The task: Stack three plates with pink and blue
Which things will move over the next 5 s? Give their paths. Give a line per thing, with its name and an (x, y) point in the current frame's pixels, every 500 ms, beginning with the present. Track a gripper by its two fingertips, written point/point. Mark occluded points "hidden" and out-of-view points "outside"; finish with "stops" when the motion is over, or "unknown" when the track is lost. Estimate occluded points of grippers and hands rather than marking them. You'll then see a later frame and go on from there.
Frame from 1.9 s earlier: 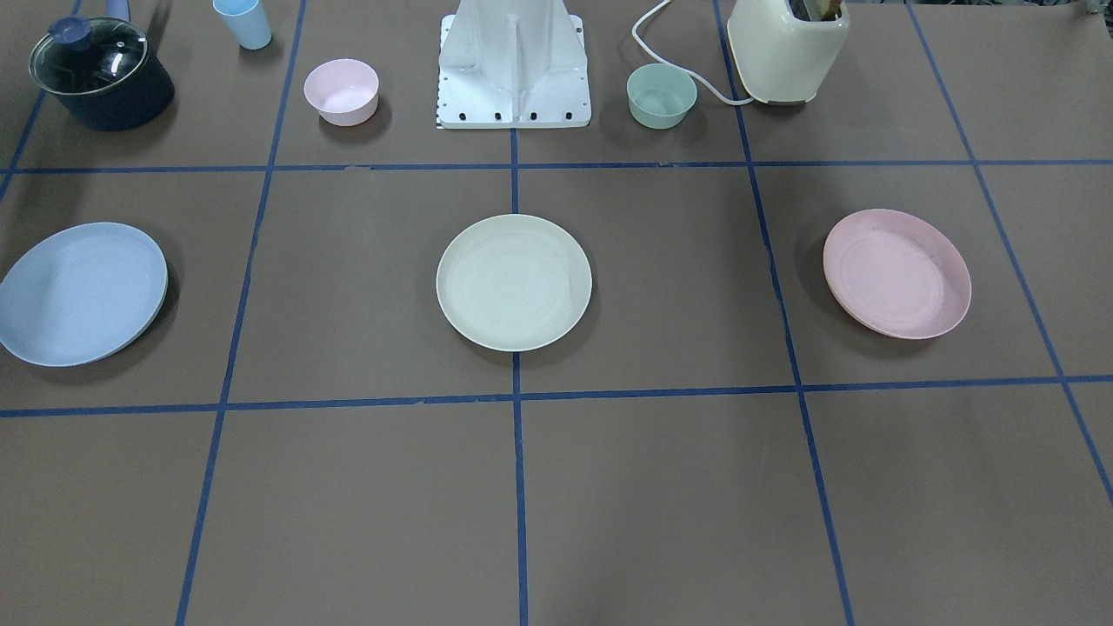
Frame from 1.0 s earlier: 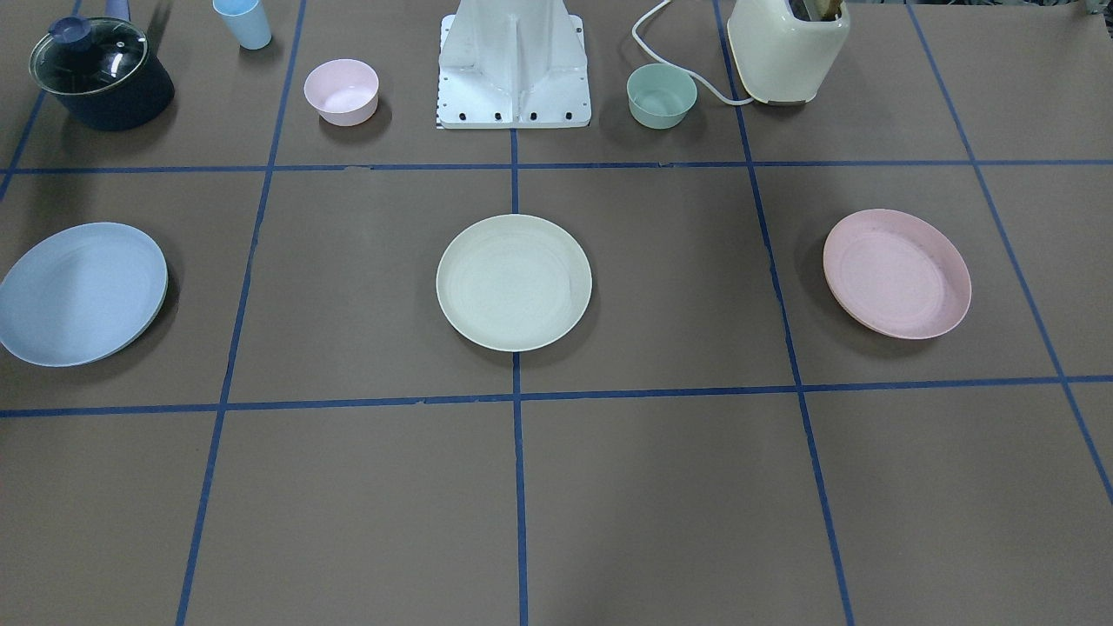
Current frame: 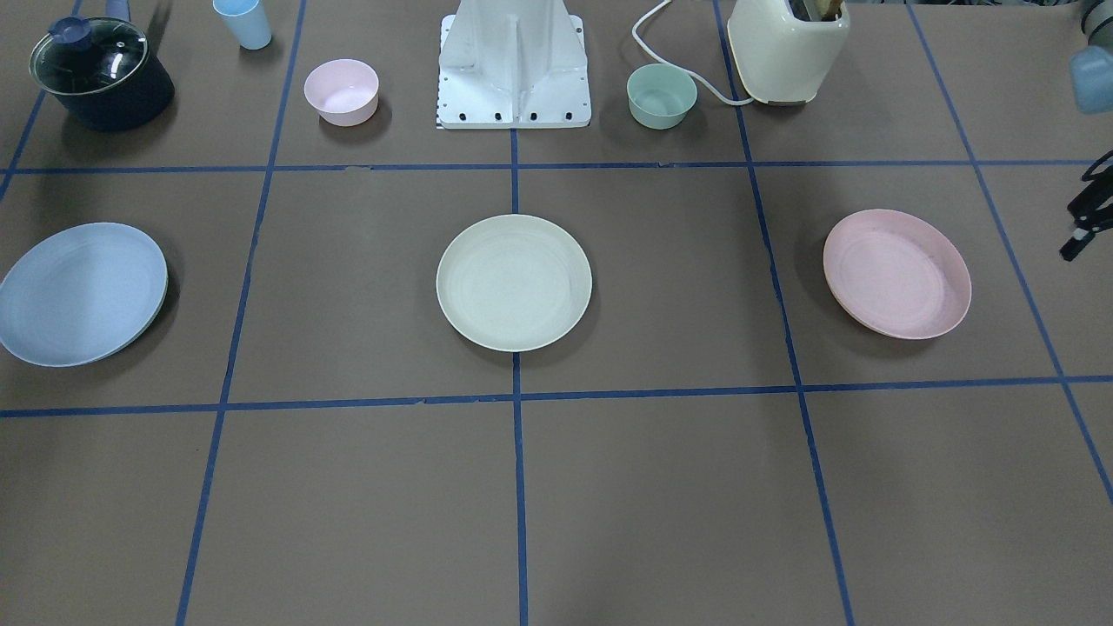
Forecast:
pink plate: (897, 273) (897, 273) (897, 273) (897, 273) (874, 258) (851, 243) (828, 228) (713, 242) (597, 257) (510, 269) (510, 273)
robot's left gripper: outside/(1070, 257) (1039, 295)/(981, 279) (1002, 296)/(955, 285) (963, 289)/(935, 282) (947, 281)/(940, 279) (946, 263)/(943, 261) (914, 242)/(911, 241) (733, 251)/(730, 250) (605, 273)/(602, 272) (587, 269)/(585, 268) (589, 272)/(584, 271)

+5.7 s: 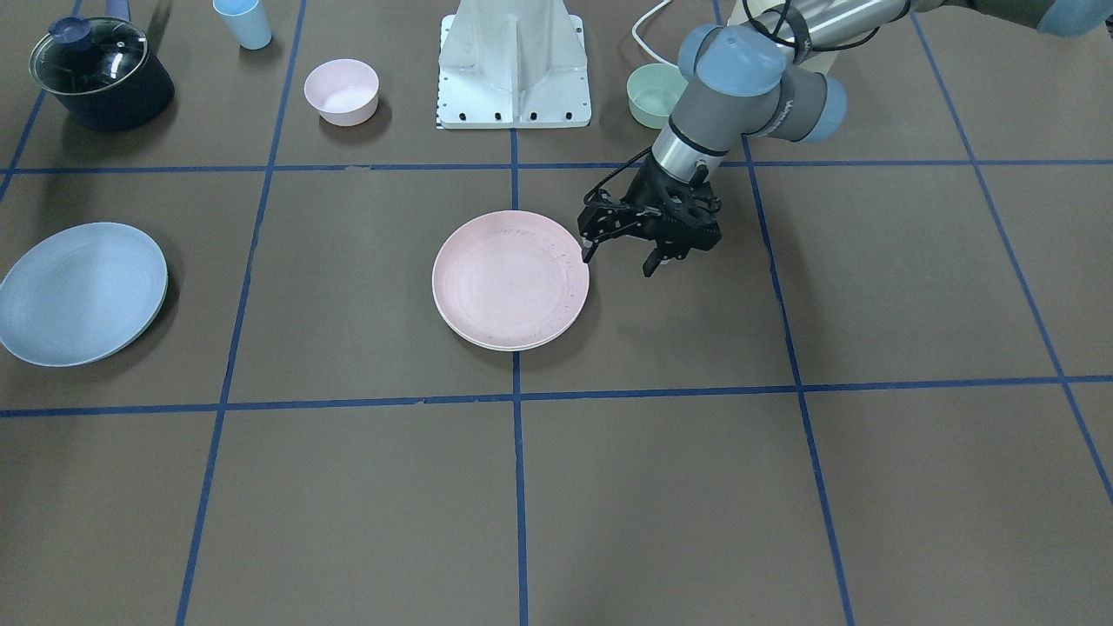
blue plate: (82, 294) (82, 294) (82, 294) (82, 294) (85, 287) (88, 280) (100, 279) (139, 297) (217, 305) (358, 294) (452, 272)
robot's left gripper: (644, 272)/(589, 259) (769, 260)/(707, 236) (831, 266)/(765, 240) stops
robot's right gripper: outside outside (11, 268)/outside (23, 281)/outside (35, 280)/(4, 285) (23, 285)/(18, 286) (27, 288)/(23, 289) (45, 295)/(42, 296) (126, 314)/(124, 315) (300, 300)/(298, 301) (434, 267)/(432, 267)

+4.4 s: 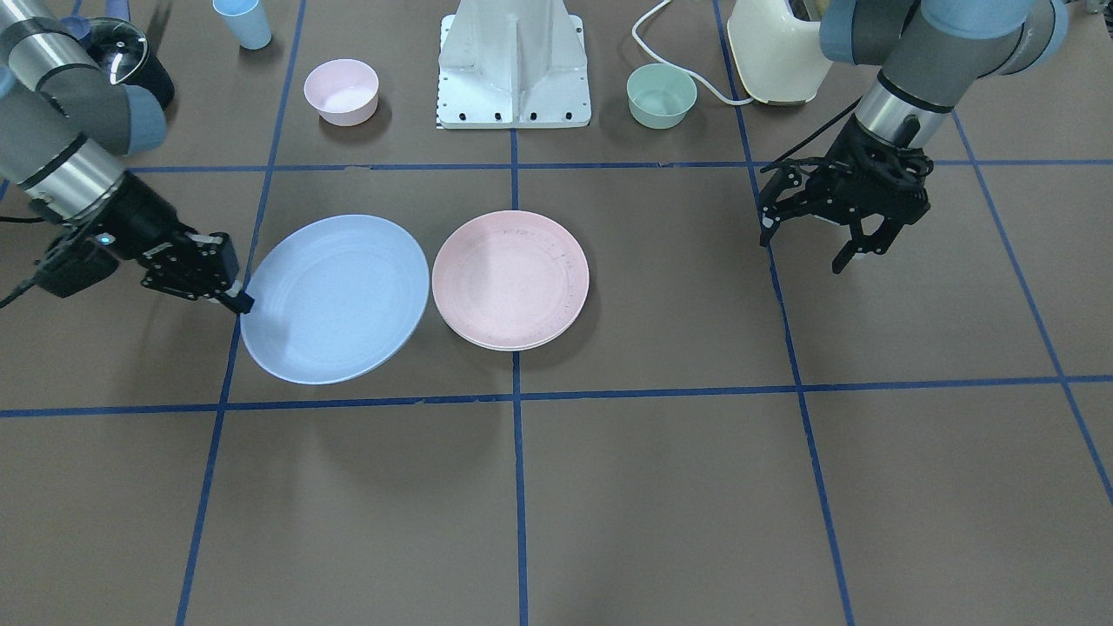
blue plate: (334, 299) (428, 277) (515, 258) (513, 268) stops
robot's left gripper: (832, 268)/(766, 243) (831, 269)/(765, 244) (831, 269)/(765, 245) (830, 271)/(765, 247) (850, 272)/(784, 247) (1040, 273)/(960, 247) outside outside outside outside outside
robot's right gripper: (252, 308)/(249, 309) (418, 274)/(415, 275) (444, 260)/(441, 261) (453, 262)/(411, 271) (400, 281)/(335, 289) (229, 308)/(147, 325) outside outside outside outside outside

